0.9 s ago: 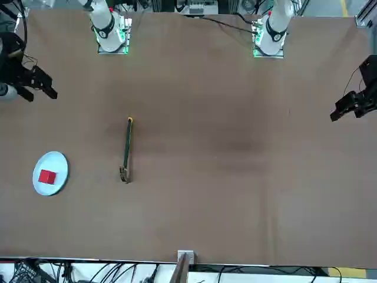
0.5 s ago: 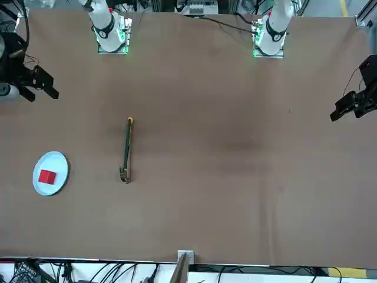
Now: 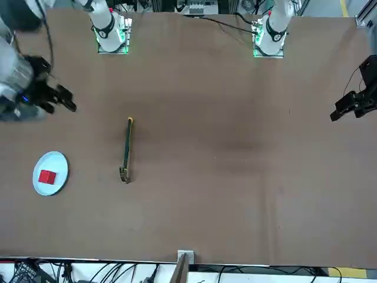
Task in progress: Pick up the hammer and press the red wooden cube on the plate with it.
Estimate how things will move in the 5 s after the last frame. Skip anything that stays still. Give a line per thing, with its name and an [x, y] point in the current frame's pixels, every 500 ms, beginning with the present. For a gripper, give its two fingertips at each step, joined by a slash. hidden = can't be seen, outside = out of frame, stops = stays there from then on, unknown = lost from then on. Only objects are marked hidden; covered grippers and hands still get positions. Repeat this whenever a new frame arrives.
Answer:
green and yellow claw hammer: [126, 153] [126, 153] [126, 153] [126, 153] [126, 153] [125, 153] [120, 156] [74, 151] [39, 148] [43, 148] [44, 151]
left gripper: [75, 110]/[52, 113] [105, 141]/[87, 140] [122, 150]/[105, 149] [131, 157]/[116, 156] [133, 163]/[118, 161] [130, 164]/[123, 163] [122, 168]/[116, 167] [78, 164]/[71, 163] [44, 160]/[37, 160] [48, 161]/[41, 160] [48, 163]/[42, 163]

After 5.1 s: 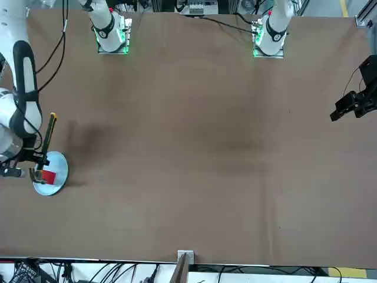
green and yellow claw hammer: [44, 152] [36, 148] [42, 150] [39, 150] [46, 149] [51, 151] [69, 151] [92, 151] [115, 150] [120, 150] [120, 150]
left gripper: [48, 164]/[42, 163] [42, 160]/[35, 160] [47, 161]/[40, 160] [44, 163]/[37, 162] [51, 161]/[44, 160] [56, 162]/[49, 162] [74, 162]/[67, 162] [97, 162]/[90, 161] [119, 162]/[112, 161] [127, 162]/[115, 161] [119, 162]/[103, 160]

